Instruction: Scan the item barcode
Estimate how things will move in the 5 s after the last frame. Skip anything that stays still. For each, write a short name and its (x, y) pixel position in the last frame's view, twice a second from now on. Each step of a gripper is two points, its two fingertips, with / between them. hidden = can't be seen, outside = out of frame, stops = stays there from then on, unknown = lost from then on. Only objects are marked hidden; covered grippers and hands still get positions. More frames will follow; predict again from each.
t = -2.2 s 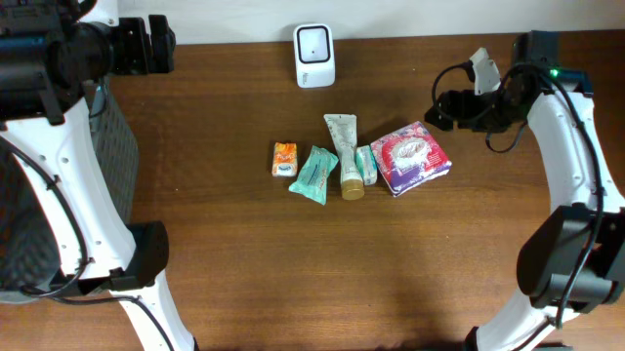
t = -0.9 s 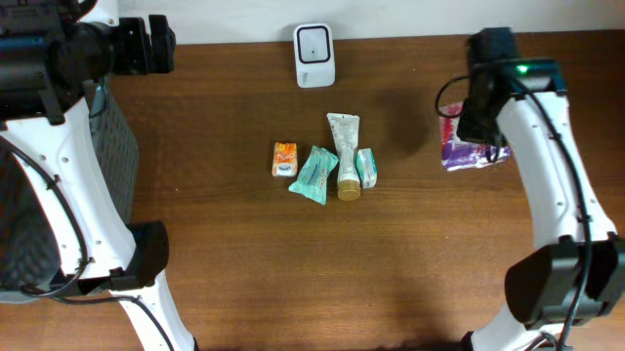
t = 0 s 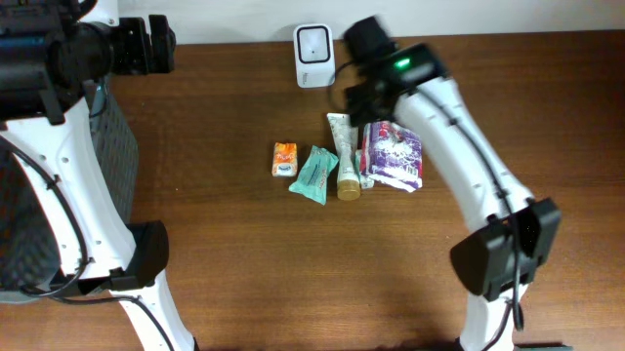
purple and pink packet: (392, 155) (392, 155) (359, 122) (323, 86) (396, 124) (453, 149) (469, 154) (473, 156) (390, 126) (473, 167) (423, 121)
right gripper: (353, 121)/(375, 121) (407, 142)/(420, 146) (372, 113)/(381, 119) (337, 82)/(342, 90) (387, 132)/(399, 134) (415, 148)/(428, 147) (419, 149)/(433, 153) (433, 175)/(440, 166) (398, 109)/(404, 116) (486, 143)/(511, 164) (434, 110)/(452, 126)

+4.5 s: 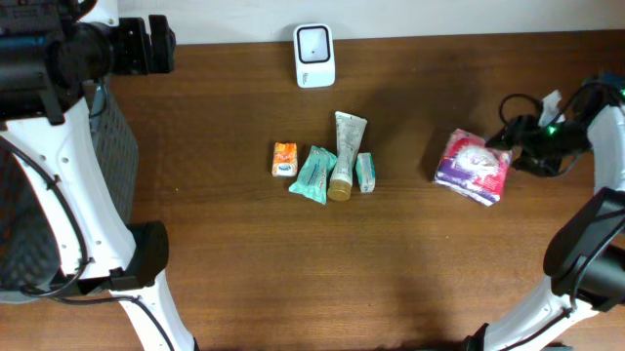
purple and pink packet: (473, 167) (423, 121) (374, 75) (324, 29) (404, 68) (483, 106) (562, 144) stops
small teal tissue pack: (365, 173) (365, 173) (365, 173) (365, 173) (365, 173) (365, 173) (365, 173) (376, 173) (403, 170) (407, 169) (386, 150)
right gripper: (486, 143)/(511, 164) (434, 110)/(452, 126) (382, 76)/(393, 88) (329, 43)/(334, 51) (357, 68)/(373, 78) (385, 93)/(411, 106) (413, 118)/(450, 134) (373, 164)/(396, 164) (392, 164)/(414, 162) (399, 160)/(414, 159) (381, 143)/(390, 143)

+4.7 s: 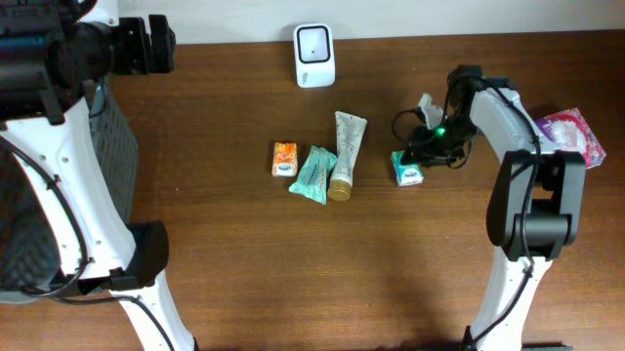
small teal tissue pack: (407, 169) (371, 137) (336, 106) (316, 98) (315, 70) hidden hidden hidden (508, 113) stops
right gripper: (401, 160)/(411, 159) (368, 131)/(376, 133) (335, 102)/(341, 107) (315, 95)/(322, 101) (314, 75)/(321, 75) (311, 56)/(319, 54) (358, 55)/(366, 53) (429, 65)/(441, 64) (420, 103)/(440, 109) (326, 113)/(327, 134) (333, 122)/(338, 143)

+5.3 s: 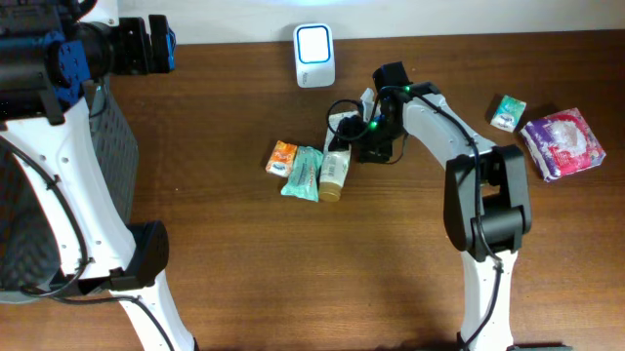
white tube with gold cap: (337, 156) (322, 132) (308, 107) (334, 115) (399, 166) (372, 168) (370, 164) (338, 47) (320, 41) (335, 40) (347, 21)
right gripper: (337, 128)/(345, 148) (320, 114)/(329, 127) (304, 99)/(313, 106) (329, 109)/(338, 113) (385, 156)/(401, 152) (355, 144)/(381, 142) (361, 161)/(382, 158) (330, 66)/(344, 63) (311, 59)/(326, 59) (320, 46)/(330, 56) (326, 29)/(338, 39)

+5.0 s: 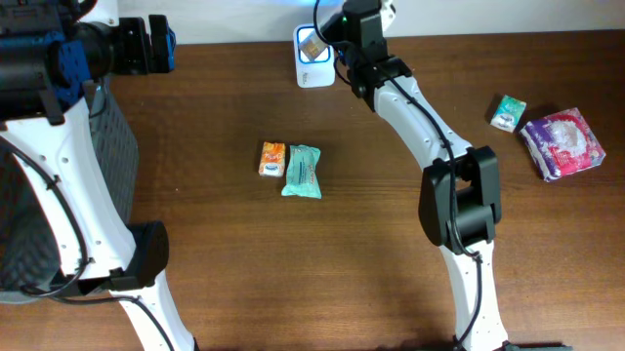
purple and pink packet: (562, 144) (562, 144) (567, 146) (578, 150) (586, 152) stops
white tube with gold cap: (347, 21) (364, 35) (458, 82) (527, 140) (533, 141) stops
teal wipes pouch: (303, 172) (303, 172) (303, 172) (303, 172) (303, 172) (308, 172) (326, 173) (330, 174) (319, 144) (325, 85) (330, 77)
right gripper: (326, 29)/(338, 39) (342, 41)/(353, 50) (439, 74)/(454, 82) (462, 122)/(487, 125) (348, 138)/(378, 140) (294, 162)/(318, 162) (309, 179)/(329, 175) (302, 184)/(323, 185) (304, 145)/(316, 149) (317, 84)/(325, 88) (325, 77)/(332, 81)

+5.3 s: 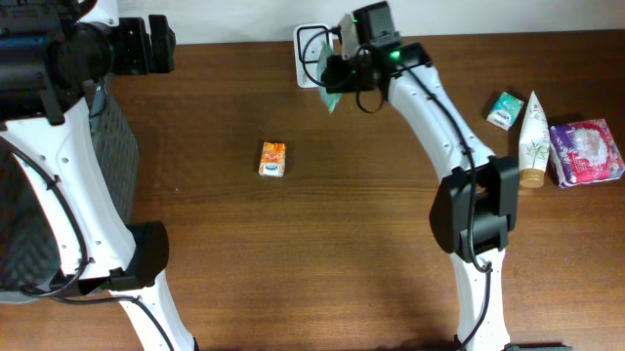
teal wipes pouch: (328, 77) (318, 49) (376, 34) (510, 135) (493, 141) (486, 143) stops
small orange tissue pack: (272, 159) (272, 159) (272, 159) (272, 159) (272, 159) (272, 157) (272, 153) (310, 117) (339, 142) (355, 157) (341, 158)
right gripper: (323, 78)/(330, 83) (311, 59)/(320, 57) (365, 49)/(375, 47) (504, 114)/(517, 115) (352, 125)/(367, 128) (287, 133)/(301, 139) (280, 141)/(290, 147) (313, 115)/(322, 120) (327, 137)/(347, 136) (334, 167)/(353, 164) (326, 165)/(350, 162)

